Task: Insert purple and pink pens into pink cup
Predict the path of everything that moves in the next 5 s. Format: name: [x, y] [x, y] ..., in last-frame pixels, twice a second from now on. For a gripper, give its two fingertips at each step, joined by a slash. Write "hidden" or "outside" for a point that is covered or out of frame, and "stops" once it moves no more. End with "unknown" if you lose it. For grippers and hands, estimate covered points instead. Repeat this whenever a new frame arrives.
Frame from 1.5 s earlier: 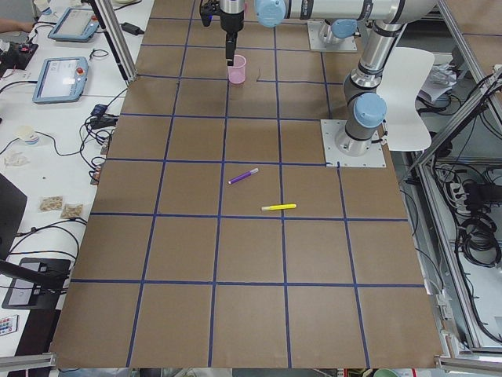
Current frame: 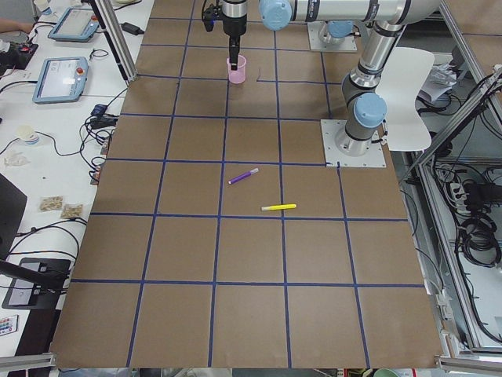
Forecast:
purple pen: [243, 176] [243, 176] [243, 176] [243, 176] [243, 176] [243, 176] [243, 176] [243, 176] [243, 176] [242, 173] [227, 167]
pink pen: hidden hidden hidden hidden [244, 10] [244, 10] [243, 9] [242, 6] [242, 3] hidden [231, 6]
left gripper: [234, 71]/[234, 64] [231, 81]/[231, 74] [229, 91]/[228, 84] [229, 125]/[231, 119] [230, 156]/[234, 151] [231, 175]/[236, 170] [232, 184]/[236, 180] [233, 185]/[237, 182] [234, 186]/[237, 183] [232, 183]/[235, 180] [215, 174]/[218, 170]

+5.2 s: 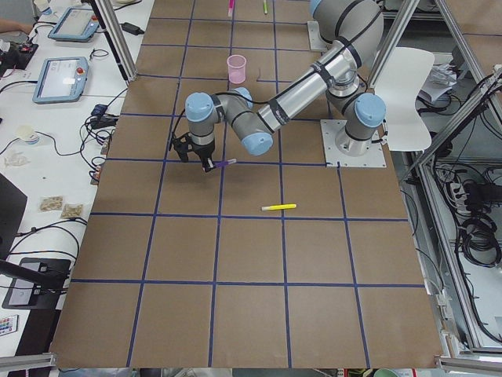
purple pen: [220, 164] [217, 157] [213, 151] [210, 130] [207, 106] [204, 82] [211, 71] [222, 62] [231, 55] [233, 60] [235, 65]
pink pen: [231, 6] [234, 25] [237, 44] [237, 53] [237, 60] [237, 67] stops
left gripper: [208, 170]/[211, 167] [204, 163]/[207, 159] [200, 155]/[202, 151] [197, 132]/[199, 129] [195, 107]/[197, 103] [192, 81]/[194, 77] [200, 69]/[202, 66] [210, 61]/[213, 57] [221, 53]/[223, 49] [222, 55]/[222, 48] [224, 57]/[221, 46]

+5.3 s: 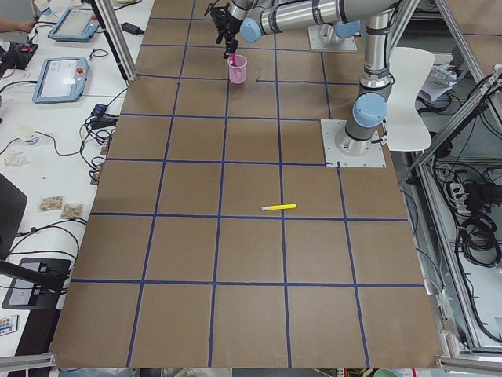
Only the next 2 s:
left gripper: [225, 58]/[220, 45] [218, 63]/[219, 55] [222, 67]/[224, 60] [232, 69]/[233, 62] [238, 70]/[238, 64]

